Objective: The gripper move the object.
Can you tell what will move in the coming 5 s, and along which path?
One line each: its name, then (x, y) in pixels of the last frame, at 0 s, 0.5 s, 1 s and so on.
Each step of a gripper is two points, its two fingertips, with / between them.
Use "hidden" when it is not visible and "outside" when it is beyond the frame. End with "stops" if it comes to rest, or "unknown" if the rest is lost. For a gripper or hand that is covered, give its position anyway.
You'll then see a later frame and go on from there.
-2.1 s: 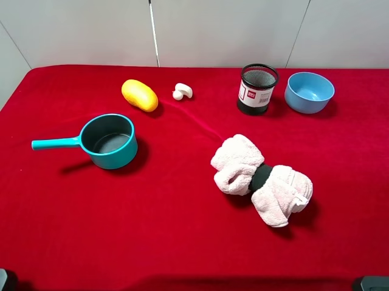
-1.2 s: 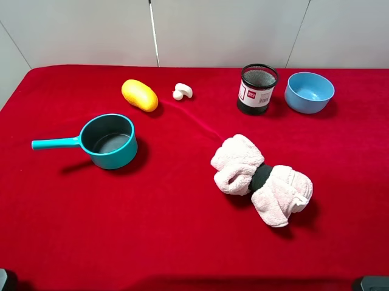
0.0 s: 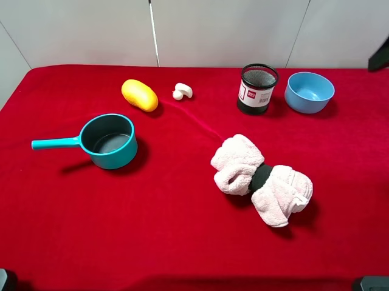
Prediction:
light blue bowl: (309, 93) (309, 93) (309, 93) (309, 93) (309, 93) (309, 93) (309, 93) (310, 92) (312, 89) (320, 77) (331, 64)
black robot gripper: (370, 69)/(388, 79) (352, 37)/(388, 45) (336, 44)/(386, 50) (327, 67)/(374, 72) (317, 84)/(359, 90) (311, 91)/(350, 98) (310, 97)/(340, 104) (322, 99)/(329, 102) (325, 95)/(330, 99) (334, 84)/(339, 87) (346, 71)/(352, 75)

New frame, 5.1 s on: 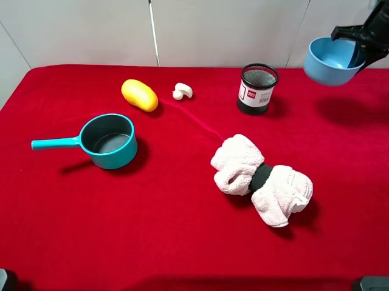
light blue bowl: (334, 61) (352, 37) (367, 17) (353, 30) (283, 73) (206, 119) (150, 159) (130, 174) (130, 182) (133, 188) (133, 188)
black robot gripper: (349, 68)/(356, 72) (369, 44)/(376, 48) (386, 24)/(388, 29) (371, 43)/(378, 48) (306, 82)/(314, 86) (236, 123)/(243, 126) (181, 158)/(188, 159) (159, 173)/(165, 173) (157, 180)/(163, 180) (158, 185)/(164, 184) (157, 185)/(169, 181)

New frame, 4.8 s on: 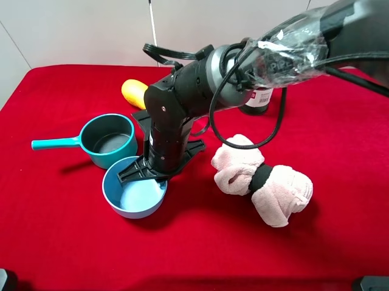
black robot gripper: (160, 185)/(166, 184) (150, 185)/(174, 178) (138, 182)/(187, 165) (148, 168)/(199, 150) (171, 156)/(221, 141) (194, 145)/(243, 132) (210, 137)/(258, 126) outside outside outside outside

